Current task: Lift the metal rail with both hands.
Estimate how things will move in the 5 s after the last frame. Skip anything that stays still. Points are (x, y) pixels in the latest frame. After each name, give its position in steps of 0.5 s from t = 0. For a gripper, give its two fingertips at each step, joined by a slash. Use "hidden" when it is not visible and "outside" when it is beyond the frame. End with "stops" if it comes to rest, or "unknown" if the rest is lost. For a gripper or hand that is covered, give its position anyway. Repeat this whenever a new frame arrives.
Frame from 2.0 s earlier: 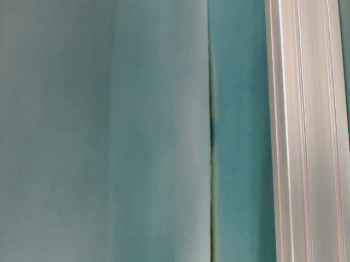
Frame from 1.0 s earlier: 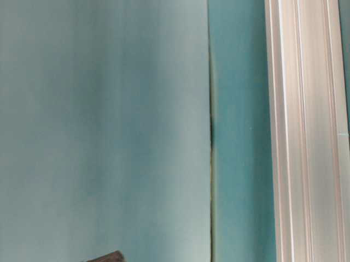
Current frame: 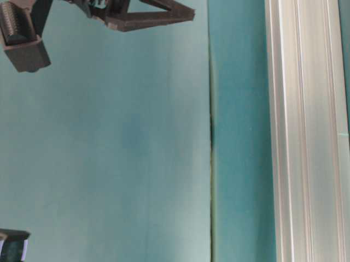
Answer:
silver metal rail: (310, 133) (310, 133) (310, 133) (310, 133) (309, 132) (309, 132) (309, 132) (297, 129) (163, 126) hidden hidden
right gripper: (194, 16)/(191, 12) (220, 9)/(217, 6) (251, 6)/(245, 4) (283, 2)/(274, 2) outside outside outside outside outside outside outside

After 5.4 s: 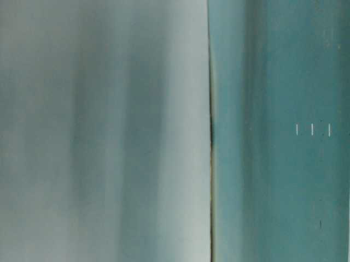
silver metal rail: hidden hidden (150, 121) (203, 124) (278, 128) (301, 131) (310, 132) (311, 133) (311, 130) (310, 128) (310, 126)
left gripper: outside outside (170, 254)/(161, 248) (223, 258)/(213, 253) (300, 261)/(288, 259) (321, 261)/(309, 261) (329, 261)/(316, 261) (330, 261)/(317, 261) (331, 261)/(316, 258) (316, 261)/(300, 255) (302, 261)/(284, 252)

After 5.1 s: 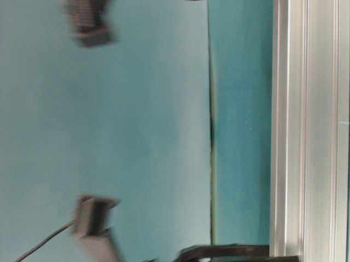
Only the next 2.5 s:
left gripper: (299, 261)/(282, 251) (200, 261)/(194, 261) outside outside outside outside

